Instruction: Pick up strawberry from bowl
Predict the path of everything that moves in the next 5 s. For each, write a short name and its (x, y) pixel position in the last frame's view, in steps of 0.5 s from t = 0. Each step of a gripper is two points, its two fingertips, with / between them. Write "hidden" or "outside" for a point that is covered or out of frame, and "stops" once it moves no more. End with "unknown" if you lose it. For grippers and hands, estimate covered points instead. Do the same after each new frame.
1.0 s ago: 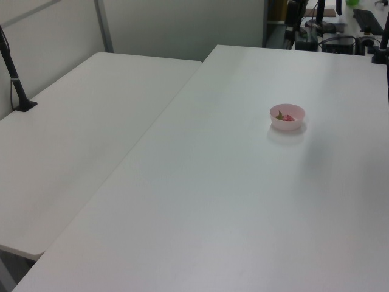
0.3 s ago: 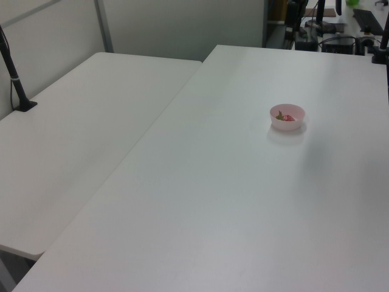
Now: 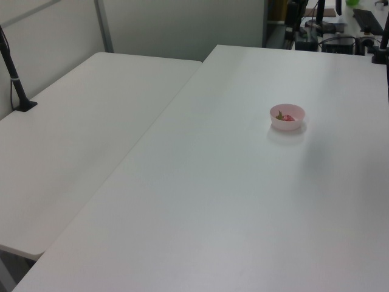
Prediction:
red strawberry: (286, 119) (286, 119) (286, 119) (286, 119) (286, 119) (286, 119) (286, 119) (286, 120) (288, 116) (291, 109) (309, 87)
gripper: (296, 31)/(289, 40) (304, 34)/(297, 47) (301, 67)/(292, 80) (298, 86)/(291, 98) (295, 103)/(291, 114) (290, 111)/(285, 122) (287, 115)/(283, 126) (287, 118)/(283, 126) (285, 119)/(283, 125) (288, 110)/(285, 115) (304, 86)/(303, 91)

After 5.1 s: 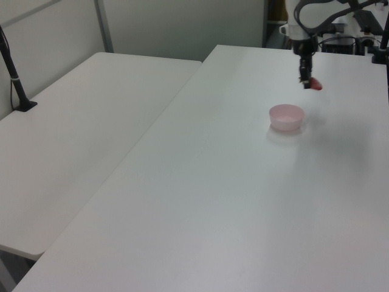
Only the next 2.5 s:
red strawberry: (312, 83) (328, 87) (326, 97) stops
gripper: (309, 84)/(308, 89) (325, 86)/(325, 92) (324, 91)/(323, 100) (317, 63)/(314, 73) (307, 48)/(294, 58) (298, 30)/(287, 40)

